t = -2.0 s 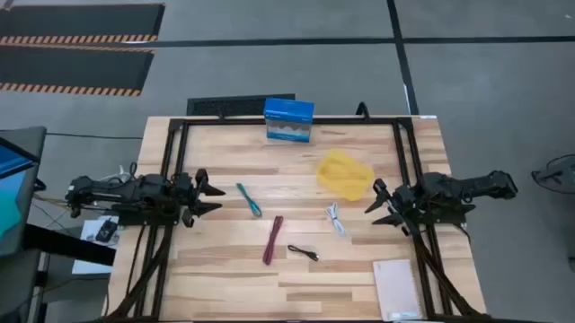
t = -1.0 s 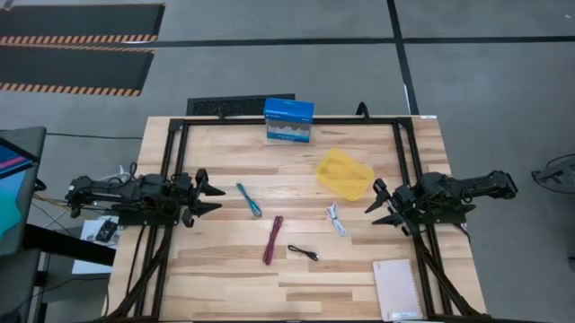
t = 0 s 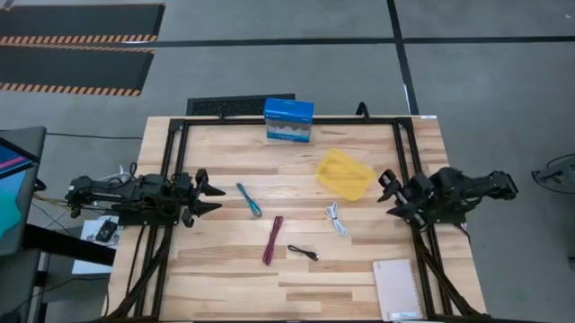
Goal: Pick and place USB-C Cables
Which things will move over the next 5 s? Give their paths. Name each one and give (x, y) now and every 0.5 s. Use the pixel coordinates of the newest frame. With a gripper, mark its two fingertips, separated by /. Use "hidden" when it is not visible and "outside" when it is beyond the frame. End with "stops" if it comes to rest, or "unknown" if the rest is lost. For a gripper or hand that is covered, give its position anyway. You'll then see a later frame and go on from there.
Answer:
robot's left gripper: (226, 195)/(223, 205) (225, 184)/(224, 193) (224, 177)/(224, 185) (223, 174)/(223, 182) (216, 168)/(215, 175) (208, 170)/(203, 178) (216, 179)/(214, 187) (236, 189)/(239, 197) (242, 186)/(249, 192) (244, 191)/(252, 196) (237, 187)/(245, 192)
robot's right gripper: (388, 211)/(378, 200) (406, 204)/(397, 190) (403, 198)/(395, 183) (389, 179)/(385, 166) (383, 159)/(382, 150) (352, 174)/(355, 166) (346, 222)/(352, 217) (343, 247)/(347, 243) (339, 244)/(343, 240) stops

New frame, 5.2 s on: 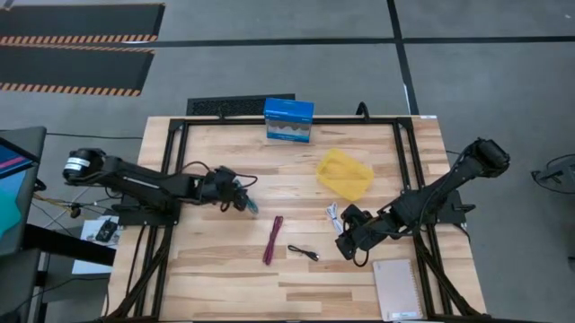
teal coiled cable: (247, 198) (247, 198) (247, 198) (247, 198) (249, 199) (250, 200) (252, 201) (252, 182) (257, 166) (282, 156) (318, 153)
robot's left gripper: (239, 185)/(247, 190) (247, 193)/(246, 204) (248, 192)/(246, 203) (249, 193)/(246, 203) (249, 194)/(247, 205) (249, 202)/(248, 206) (254, 200)/(254, 200) (262, 185)/(262, 185) (254, 164)/(254, 164) (289, 155)/(289, 156) (325, 153)/(325, 153)
robot's right gripper: (336, 243)/(340, 238) (335, 241)/(339, 236) (335, 241)/(339, 236) (335, 241)/(339, 236) (335, 240)/(339, 235) (335, 240)/(338, 235) (334, 239)/(338, 233) (332, 238)/(336, 233) (327, 231)/(331, 226) (317, 222)/(321, 218) (344, 190)/(348, 185)

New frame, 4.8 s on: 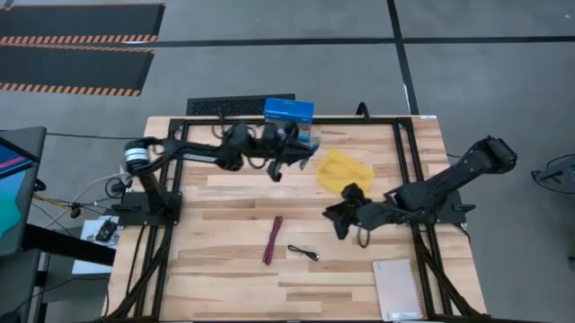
teal coiled cable: (310, 153) (325, 152) (325, 149) (327, 146) (333, 140) (336, 141) (337, 141) (338, 143) (337, 142) (340, 144) (353, 147)
robot's left gripper: (314, 151)/(314, 151) (328, 151)/(328, 151) (328, 149)/(328, 149) (331, 149)/(331, 149) (337, 138)/(337, 139) (338, 141)/(338, 141) (339, 141)/(339, 141) (339, 142)/(339, 142) (339, 143)/(339, 143) (339, 148)/(338, 150) (328, 174)/(323, 178)
robot's right gripper: (323, 214)/(327, 209) (367, 171)/(372, 164) (366, 166)/(368, 158) (357, 146)/(360, 140) (349, 146)/(356, 132) (340, 144)/(347, 130) (340, 144)/(346, 130) (334, 143)/(339, 131) (339, 136)/(340, 134) (340, 139)/(340, 138) (354, 137)/(354, 136)

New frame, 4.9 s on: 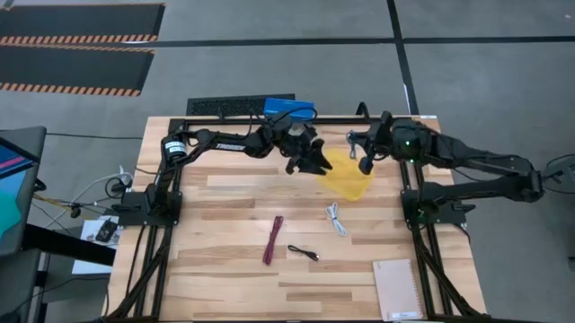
teal coiled cable: (352, 143) (357, 162) (351, 175) (349, 178) (349, 181) (347, 182) (348, 182) (348, 181) (347, 179) stops
robot's left gripper: (331, 169)/(326, 174) (323, 183)/(317, 186) (294, 181)/(292, 189) (279, 176)/(277, 187) (273, 179)/(270, 191) (272, 178)/(270, 190) (272, 178)/(270, 190) (270, 180)/(267, 192) (252, 207)/(252, 219) (264, 207)/(269, 217) (274, 219)/(280, 229)
robot's right gripper: (350, 136)/(350, 136) (354, 153)/(355, 152) (340, 162)/(341, 161) (338, 169)/(339, 169) (338, 173)/(339, 172) (334, 176)/(335, 174) (332, 177)/(336, 172) (331, 168)/(337, 160) (344, 173)/(350, 166) (340, 187)/(347, 180) (339, 193)/(345, 185)

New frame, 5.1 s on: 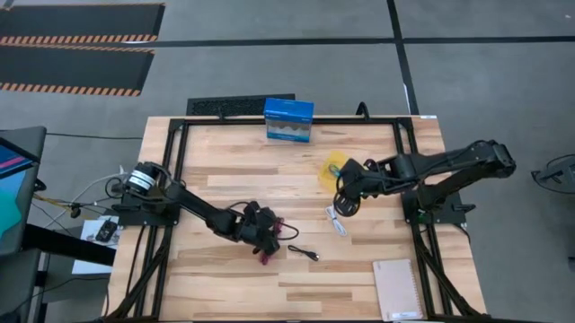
maroon coiled cable: (271, 240) (266, 235) (259, 227) (258, 194) (275, 177) (294, 168) (311, 163) (328, 159) stops
robot's left gripper: (275, 220)/(280, 230) (274, 225)/(274, 226) (273, 219)/(273, 219) (268, 183)/(268, 183) (285, 169)/(285, 169) (304, 162)/(304, 163) (318, 149)/(318, 150) (335, 152)/(335, 152) (336, 157)/(336, 157) stops
robot's right gripper: (339, 193)/(345, 186) (340, 196)/(345, 188) (339, 192)/(344, 184) (349, 169)/(352, 159) (360, 166)/(361, 159) (356, 163)/(357, 156) (347, 163)/(350, 153) (339, 166)/(342, 154) (332, 168)/(336, 154) (322, 168)/(325, 153) (322, 165)/(324, 158)

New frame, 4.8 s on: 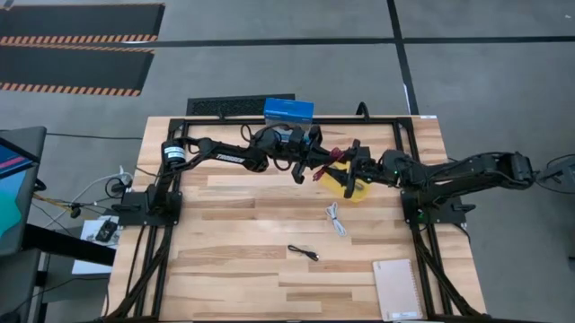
maroon coiled cable: (328, 163) (329, 163) (335, 161) (346, 157) (357, 152) (358, 155) (355, 162) (350, 173) (349, 177) stops
robot's left gripper: (336, 158)/(336, 158) (337, 158)/(337, 158) (337, 158)/(336, 161) (327, 160)/(321, 165) (315, 169)/(307, 173) (287, 134)/(289, 140) (268, 152)/(269, 154) (262, 159)/(263, 161) stops
robot's right gripper: (322, 167)/(325, 155) (323, 163)/(323, 162) (323, 163)/(323, 163) (336, 159)/(336, 158) (352, 155)/(352, 155) (358, 160)/(358, 159) (356, 169)/(356, 168) (350, 173)/(350, 172) (349, 178)/(350, 177) (347, 181)/(349, 179) (344, 183)/(348, 176)

